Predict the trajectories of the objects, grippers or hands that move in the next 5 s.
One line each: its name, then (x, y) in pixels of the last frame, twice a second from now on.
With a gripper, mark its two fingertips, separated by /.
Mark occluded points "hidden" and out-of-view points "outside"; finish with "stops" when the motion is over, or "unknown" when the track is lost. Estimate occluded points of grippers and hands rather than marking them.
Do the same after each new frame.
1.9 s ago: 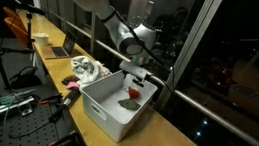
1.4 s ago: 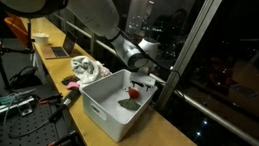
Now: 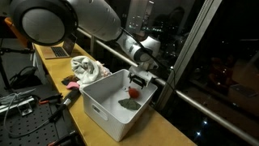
red plush radish with green leaves: (131, 99) (131, 100) (131, 100) (129, 93) (127, 82) (125, 70) (101, 48) (89, 49) (87, 59) (85, 70) (84, 80)
gripper: (141, 89)/(131, 83) (135, 91)/(125, 86) (134, 94)/(124, 90) (133, 96)/(127, 94) (132, 87)/(132, 87) (126, 63)/(126, 63) (101, 42)/(101, 42) (88, 43)/(88, 43) (93, 55)/(93, 55) (93, 59)/(93, 59) (95, 60)/(88, 58)

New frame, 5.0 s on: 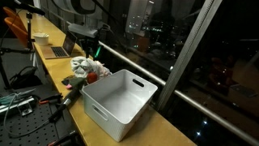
red plush radish with green leaves: (84, 80) (85, 102) stops
light grey towel: (85, 69) (85, 70) (85, 70) (85, 71) (87, 72) (91, 70) (99, 57) (117, 37) (133, 33) (123, 52) (112, 71)
gripper: (95, 60)/(88, 58) (93, 57)/(81, 53) (84, 58)/(72, 55) (90, 65)/(78, 61) (90, 69)/(83, 66) (94, 68)/(92, 67) (100, 49)/(98, 48) (121, 13)/(117, 13) (145, 16)/(141, 15) (136, 48)/(133, 46) (117, 59)/(114, 57)

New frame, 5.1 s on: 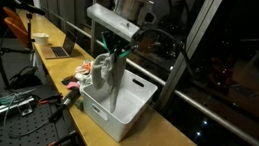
light grey towel: (109, 76) (107, 95) (106, 107) (106, 107) (106, 107) (106, 107) (106, 107) (106, 107) (106, 107) (108, 109) (108, 109)
off-white towel: (90, 81) (90, 81) (90, 81) (90, 81) (90, 81) (90, 81) (90, 82) (89, 83) (89, 84) (88, 84) (95, 73)
peach printed garment: (91, 71) (91, 71) (91, 71) (91, 71) (91, 71) (91, 71) (91, 72) (90, 73) (90, 75) (91, 74) (97, 58)
gripper: (114, 62)/(111, 60) (117, 66)/(105, 58) (112, 64)/(96, 54) (106, 64)/(91, 57) (99, 66)/(87, 61) (96, 70)/(84, 65) (96, 73)/(85, 68) (94, 78)/(86, 74) (93, 80)/(90, 78) (90, 77)/(90, 77) (87, 59)/(87, 59)

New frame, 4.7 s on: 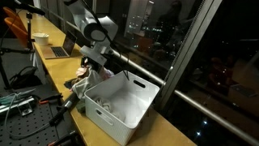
off-white towel: (87, 84) (99, 67) (111, 65) (124, 69) (136, 74) (131, 85) (119, 98) (115, 101) (117, 101) (122, 110) (122, 111)
peach printed garment: (91, 73) (99, 51) (111, 44) (125, 45) (138, 46) (130, 62) (115, 83) (110, 88) (111, 89) (111, 95) (110, 95)
gripper: (88, 73)/(88, 73) (93, 49)/(93, 49) (125, 22)/(125, 22) (145, 5)/(145, 5) (144, 34)/(144, 34) (129, 69)/(129, 69) (114, 82)/(114, 82) (112, 79)/(112, 79) (116, 82)/(113, 80) (119, 75)/(108, 70) (101, 66)/(87, 60)

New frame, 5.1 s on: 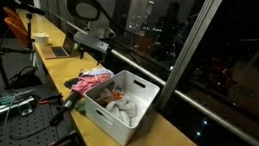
red plush radish with green leaves: (86, 104) (86, 104) (86, 104) (86, 104) (86, 104) (86, 105) (85, 106) (85, 106) (85, 106) (85, 106) (88, 97)
gripper: (97, 65)/(82, 59) (78, 60)/(61, 57) (77, 69)/(62, 68) (89, 79)/(76, 81) (93, 84)/(82, 87) (95, 91)/(83, 95) (98, 94)/(87, 98) (99, 93)/(87, 97) (99, 94)/(89, 97) (96, 96)/(94, 96) (95, 92)/(95, 92)

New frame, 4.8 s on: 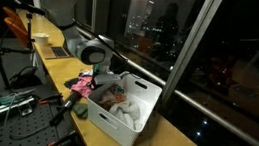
red plush radish with green leaves: (85, 106) (91, 85) (120, 66) (138, 87) (144, 102) (144, 104) stops
gripper: (96, 96)/(95, 96) (96, 76)/(95, 76) (126, 53)/(125, 53) (152, 60)/(148, 61) (146, 64)/(132, 66) (124, 63)/(109, 63) (109, 64)/(96, 63) (107, 67)/(96, 66) (106, 73)/(96, 71) (102, 78)/(93, 77) (101, 77)/(98, 77)

